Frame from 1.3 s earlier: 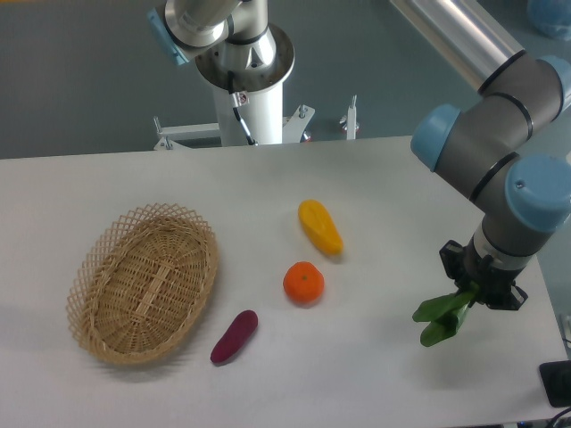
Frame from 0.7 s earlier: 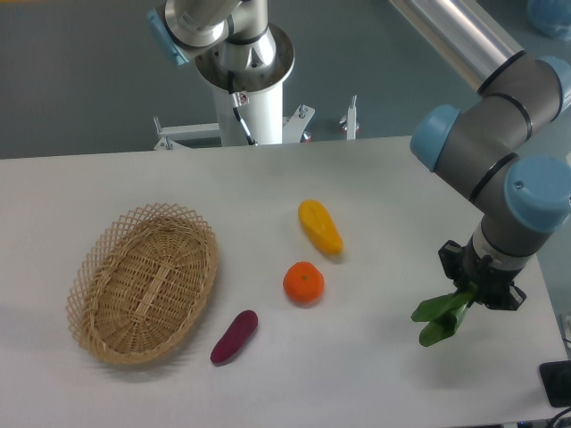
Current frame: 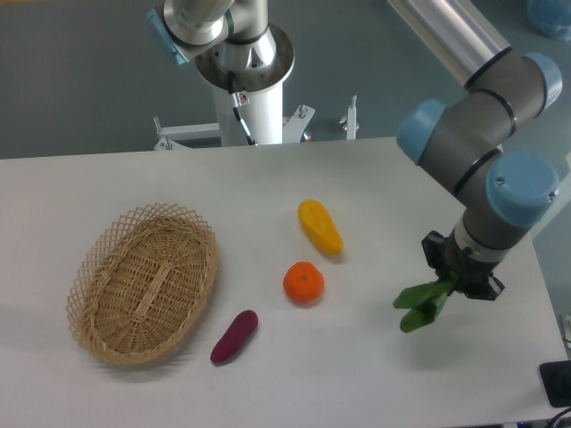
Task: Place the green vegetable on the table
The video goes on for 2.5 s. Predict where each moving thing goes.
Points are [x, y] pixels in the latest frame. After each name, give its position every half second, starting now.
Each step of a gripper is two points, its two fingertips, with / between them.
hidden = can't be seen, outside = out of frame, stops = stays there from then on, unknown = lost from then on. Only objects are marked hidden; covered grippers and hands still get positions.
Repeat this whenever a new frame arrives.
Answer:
green leafy bok choy: [436, 298] [407, 292] [377, 289] [357, 296] [356, 324] [358, 331]
gripper: [450, 289]/[445, 285] [419, 285]/[415, 281] [393, 284]/[389, 280] [372, 290]/[357, 278] [387, 304]/[348, 273] [439, 331]/[391, 300]

